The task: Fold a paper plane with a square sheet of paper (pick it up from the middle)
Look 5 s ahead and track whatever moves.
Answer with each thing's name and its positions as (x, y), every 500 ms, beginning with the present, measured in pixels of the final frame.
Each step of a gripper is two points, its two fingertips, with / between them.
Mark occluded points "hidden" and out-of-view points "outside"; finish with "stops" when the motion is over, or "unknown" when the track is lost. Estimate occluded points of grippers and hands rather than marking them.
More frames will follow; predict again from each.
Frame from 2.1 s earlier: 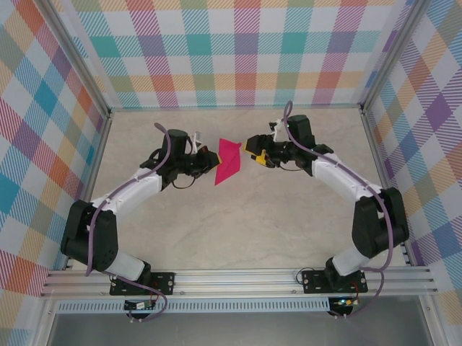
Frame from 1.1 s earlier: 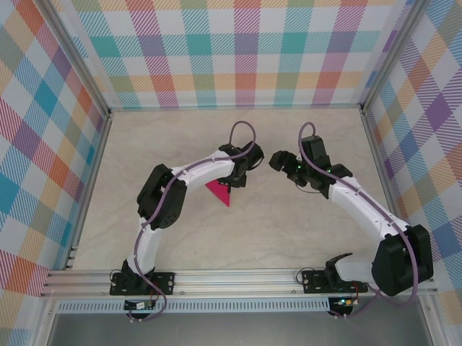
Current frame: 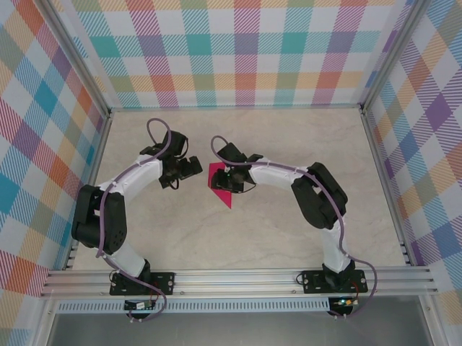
pink folded paper: (222, 182) (222, 188) (228, 194) (229, 194) (231, 195) (234, 193) (235, 193) (237, 193) (238, 192) (238, 192) (237, 189)
robot's left gripper: (172, 180)/(195, 170) (177, 178)/(199, 168) (183, 187)/(204, 176) (195, 197)/(210, 183) (207, 201)/(219, 189) (216, 202)/(224, 194) (221, 201)/(228, 194) (226, 200)/(231, 195) (230, 196)/(232, 193) (229, 196)/(229, 196) (232, 186)/(232, 185)
robot's right gripper: (214, 187)/(223, 189) (222, 200)/(231, 198) (226, 197)/(236, 195) (229, 194)/(237, 196) (232, 195)/(240, 197) (237, 192)/(243, 196) (238, 190)/(243, 195) (237, 190)/(243, 195) (238, 189)/(243, 194) (239, 186)/(247, 192) (238, 192)/(253, 185)

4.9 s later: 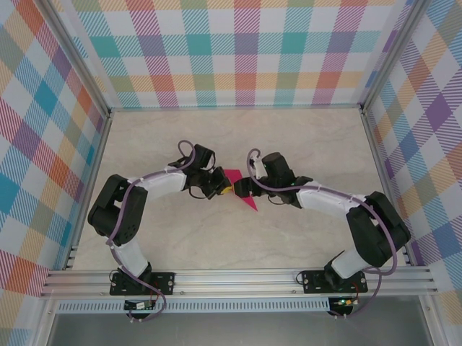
robot's left gripper: (231, 189)/(231, 189) (233, 182)/(233, 182) (232, 185)/(232, 185) (232, 185)/(232, 185) (219, 184)/(225, 178) (200, 187)/(207, 179) (207, 192)/(211, 187) (215, 192)/(218, 189) (222, 194)/(224, 192) stops
robot's right gripper: (236, 186)/(251, 183) (234, 196)/(244, 184) (235, 194)/(242, 185) (234, 189)/(237, 185) (234, 189)/(235, 188) (230, 193)/(230, 192) (227, 195)/(228, 194) stops

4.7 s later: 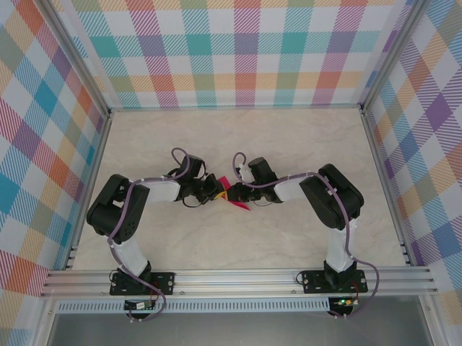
robot's right gripper: (225, 197)/(227, 197) (225, 197)/(228, 197) (229, 197)/(235, 197) (231, 195)/(236, 194) (233, 200)/(236, 200) (234, 202)/(235, 202) (235, 204)/(235, 204) (235, 203)/(235, 203) (235, 203)/(235, 203) (235, 203)/(238, 204) (238, 205)/(241, 205)

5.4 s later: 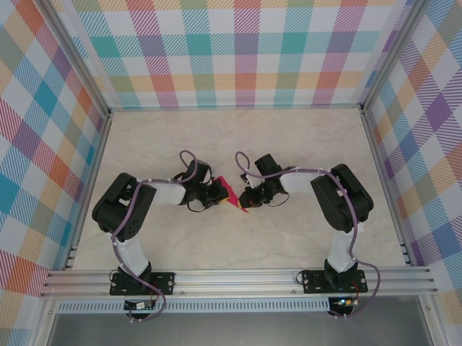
robot's right gripper: (240, 206)/(240, 206) (236, 206)/(237, 206) (235, 204)/(235, 204) (235, 204)/(236, 204) (234, 203)/(237, 204) (234, 197)/(238, 196) (234, 205)/(237, 204) (234, 206)/(237, 204) (236, 205)/(238, 204) (233, 207)/(234, 207) (234, 206)/(234, 206)

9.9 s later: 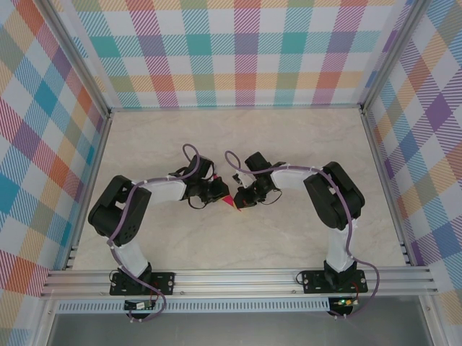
robot's left gripper: (227, 195)/(229, 194) (231, 197)/(232, 197) (232, 198)/(232, 198) (231, 200)/(231, 200) (224, 191)/(225, 191) (220, 190)/(220, 190) (220, 190)/(220, 190) (220, 190)/(220, 189) (218, 187)/(218, 187) (213, 189)/(214, 189) (210, 187)/(210, 187)
robot's right gripper: (236, 207)/(236, 207) (235, 207)/(236, 207) (235, 207)/(236, 207) (236, 207)/(236, 207) (236, 207)/(237, 207) (236, 208)/(237, 208) (236, 205)/(237, 205) (224, 195)/(225, 195) (226, 200)/(226, 200) stops

